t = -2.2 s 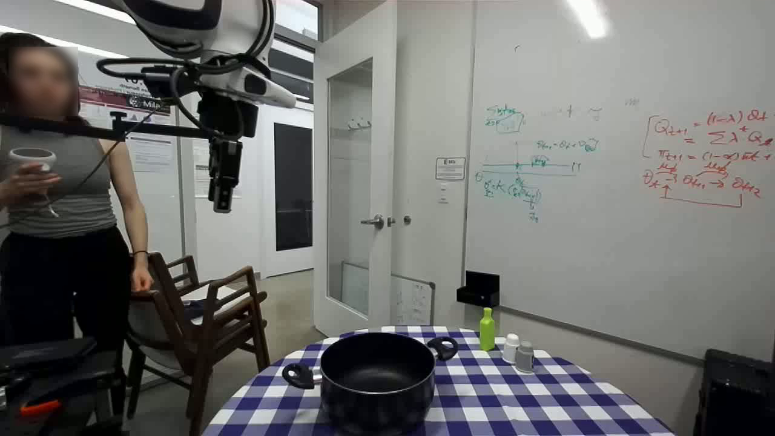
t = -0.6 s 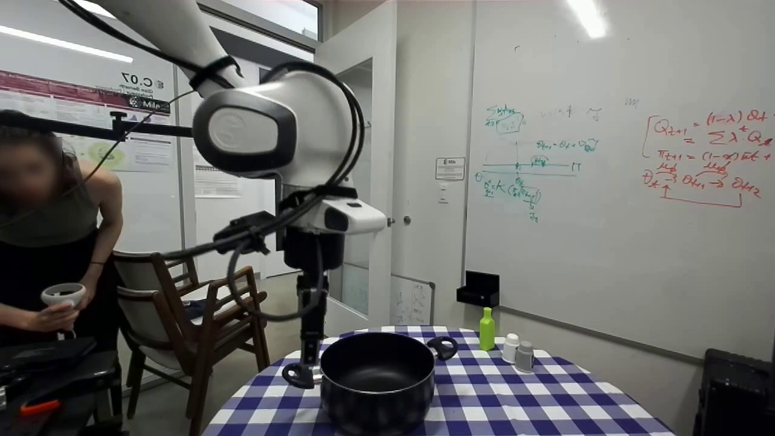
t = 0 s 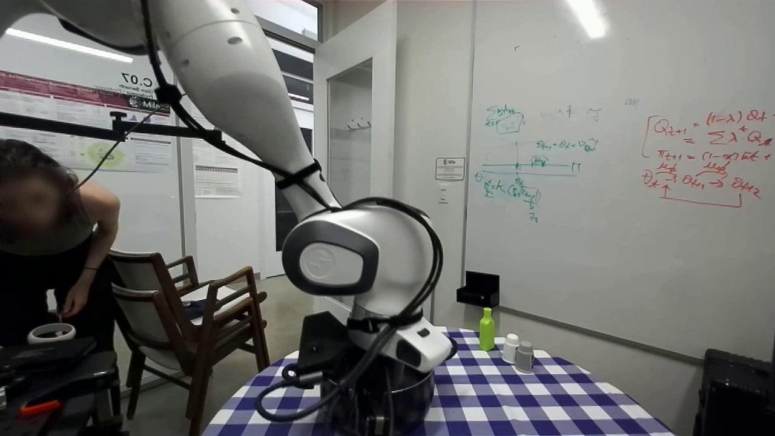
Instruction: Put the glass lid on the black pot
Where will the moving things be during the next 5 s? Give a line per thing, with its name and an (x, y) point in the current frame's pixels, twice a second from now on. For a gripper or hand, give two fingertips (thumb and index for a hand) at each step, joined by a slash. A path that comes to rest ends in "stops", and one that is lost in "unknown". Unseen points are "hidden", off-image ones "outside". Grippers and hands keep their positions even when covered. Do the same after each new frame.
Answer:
glass lid with black knob: hidden hidden hidden hidden hidden hidden (335, 402) (353, 330) (373, 290) (384, 303) (376, 320)
human hand on the left: (51, 342)/(65, 349) (42, 343)/(59, 351) (35, 339)/(54, 349) (33, 339)/(53, 346) (19, 304)/(38, 312) (38, 240)/(49, 253) (99, 212)/(102, 226) (142, 227)/(144, 238) (149, 235)/(152, 244) (145, 250)/(147, 259) (123, 256)/(125, 267)
human hand on the right: (63, 311)/(69, 317) (60, 316)/(64, 322) (63, 315)/(67, 322) (65, 315)/(69, 322) (76, 308)/(79, 315) (91, 300)/(94, 307) (93, 294)/(96, 302) (86, 290)/(89, 299) (81, 299)/(85, 308) (62, 320)/(68, 326) (64, 334)/(69, 340)
gripper: outside/(354, 431) outside outside outside outside outside outside/(329, 421) (359, 292)/(355, 289) (378, 267)/(370, 266) (393, 286)/(380, 283) (383, 306)/(368, 301)

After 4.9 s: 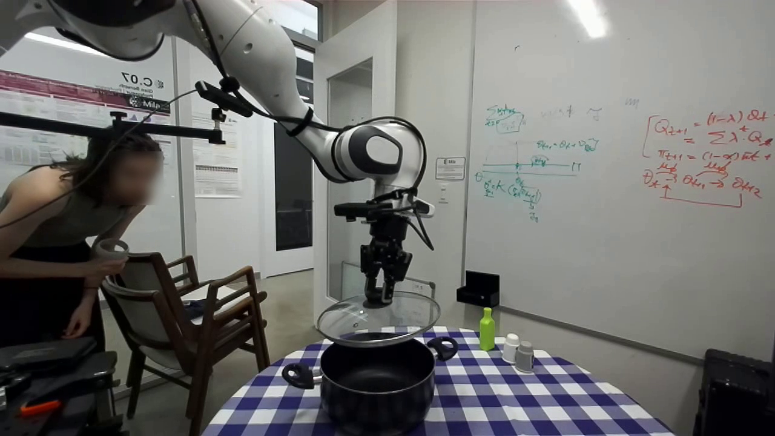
glass lid with black knob: (378, 317) (363, 338) (375, 337) (379, 342) (381, 348) (384, 354) (379, 351) stops
human hand on the left: (122, 256)/(124, 266) (126, 261)/(131, 270) (130, 269)/(135, 277) (128, 271)/(133, 279) (125, 272)/(130, 279) (122, 272)/(127, 280) (119, 274)/(124, 281) (119, 272)/(125, 279) (121, 269)/(127, 277) stops
gripper: (386, 303)/(371, 298) (370, 325)/(355, 318) (383, 323)/(367, 317) (388, 331)/(373, 324) (394, 343)/(379, 334) (393, 342)/(379, 333) (386, 339)/(373, 329) stops

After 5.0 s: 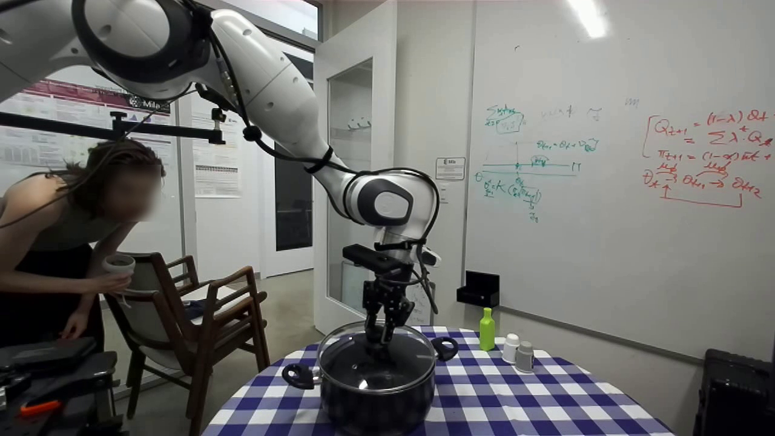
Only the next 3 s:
human hand on the left: (126, 272)/(131, 280) (126, 273)/(131, 282) (122, 273)/(126, 281) (125, 275)/(130, 282) (124, 275)/(129, 283) (118, 268)/(124, 276) (92, 235)/(101, 239)
human hand on the right: (62, 335)/(67, 342) (63, 335)/(68, 342) (63, 335)/(68, 342) (63, 335)/(68, 342) (63, 335)/(68, 342) (66, 332)/(70, 338) (80, 317)/(83, 323)

